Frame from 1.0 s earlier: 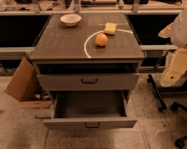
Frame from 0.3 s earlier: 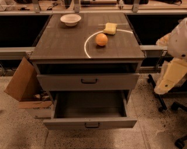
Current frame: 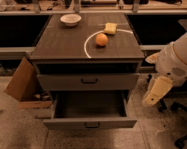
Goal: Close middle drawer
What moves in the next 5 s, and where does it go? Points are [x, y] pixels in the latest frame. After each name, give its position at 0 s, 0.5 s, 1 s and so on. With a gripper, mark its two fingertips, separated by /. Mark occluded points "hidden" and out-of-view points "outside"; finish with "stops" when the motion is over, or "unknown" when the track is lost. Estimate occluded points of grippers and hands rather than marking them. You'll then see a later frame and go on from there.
gray drawer with black handle: [91, 111] [91, 111] [91, 111] [91, 111] [91, 111] [91, 111] [91, 111] [91, 111] [91, 111] [91, 109] [91, 106]
robot gripper: [146, 60]/[145, 104] [140, 69]/[142, 111] [131, 85]/[134, 125] [123, 99]/[125, 135] [120, 104]/[122, 140] [118, 112]/[121, 140] [115, 126]/[118, 138] [115, 131]/[117, 134] [115, 129]/[116, 132] [113, 125]/[114, 127] [112, 120]/[113, 123]

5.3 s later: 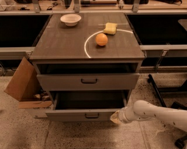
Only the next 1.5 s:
gray drawer with black handle: [91, 105] [91, 101] [91, 98] [91, 95]
robot gripper: [111, 118]/[112, 120] [112, 113]/[113, 115] [113, 108]/[114, 110] [113, 104]/[114, 106]

